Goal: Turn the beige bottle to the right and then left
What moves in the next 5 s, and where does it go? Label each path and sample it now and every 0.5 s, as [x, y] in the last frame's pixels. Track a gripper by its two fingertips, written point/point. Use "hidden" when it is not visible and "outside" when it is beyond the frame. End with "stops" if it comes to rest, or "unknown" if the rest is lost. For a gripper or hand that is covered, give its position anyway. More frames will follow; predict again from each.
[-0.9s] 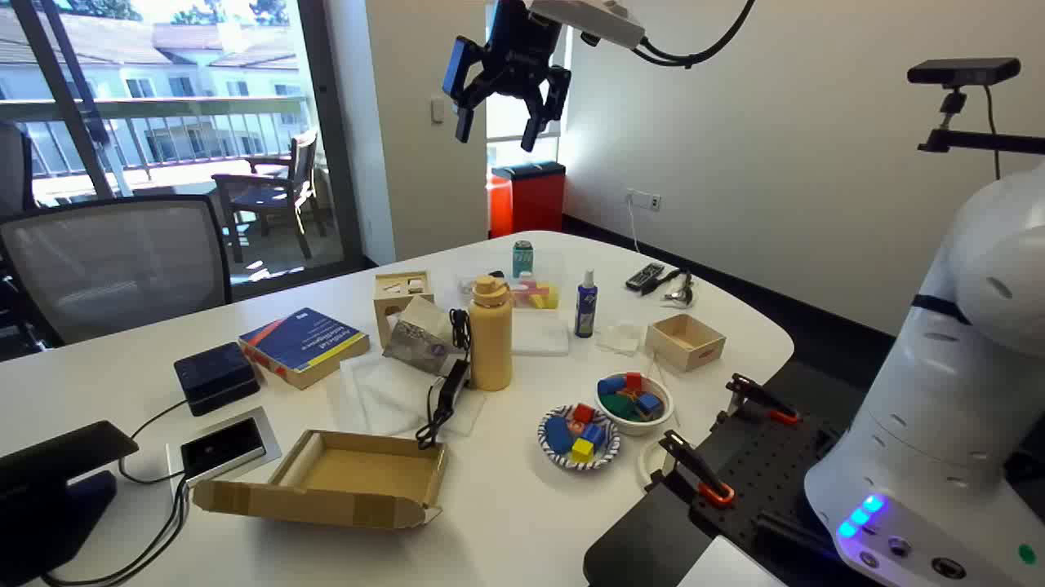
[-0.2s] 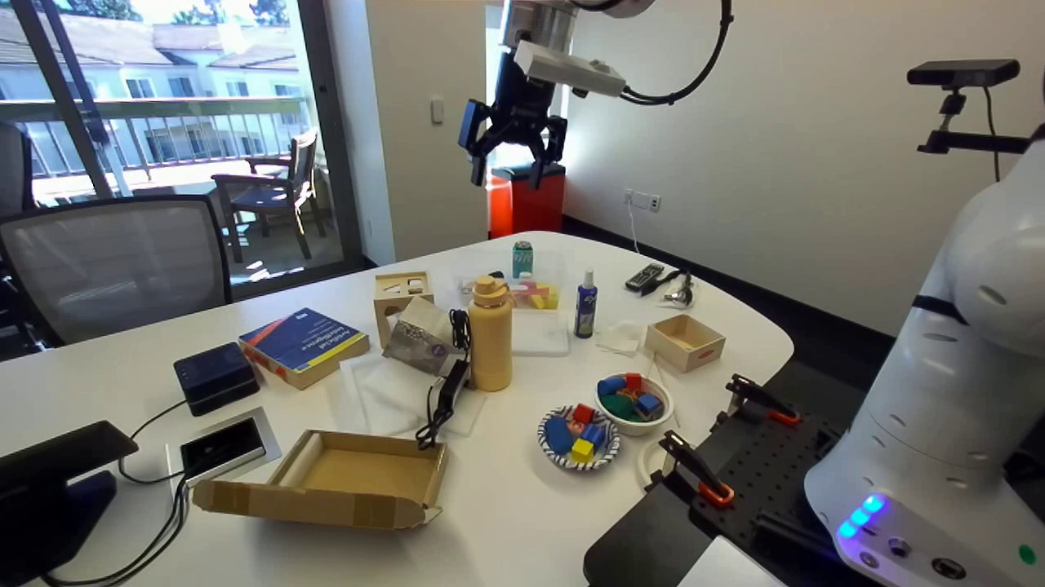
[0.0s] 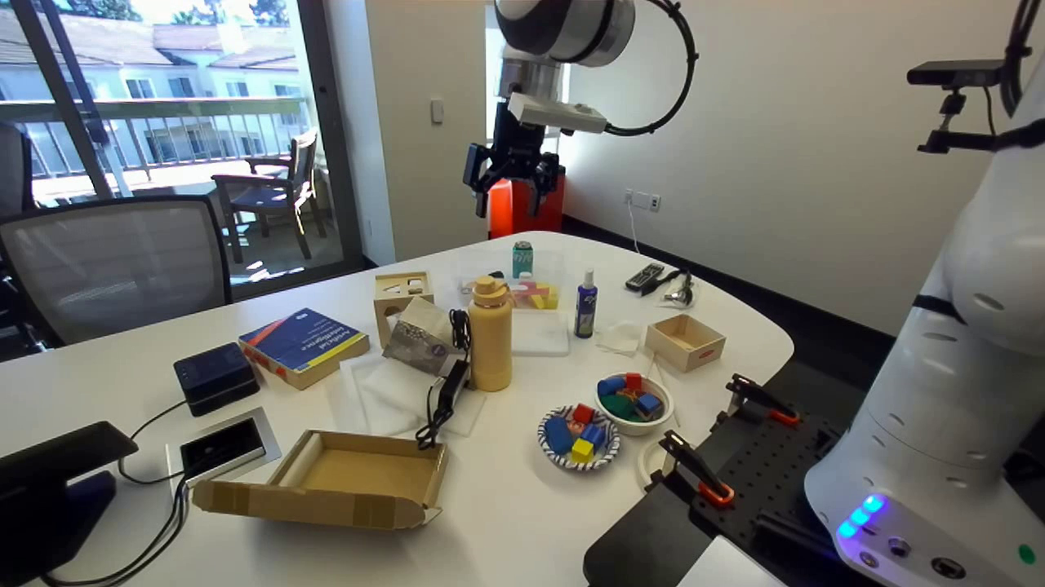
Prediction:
gripper: [528, 216]/[482, 215] [502, 261]/[459, 263] [500, 269]/[458, 274] [502, 275]/[462, 283] [494, 283]/[465, 288] [488, 282]/[468, 285] [487, 284]/[467, 286] [490, 285]/[469, 286] stops

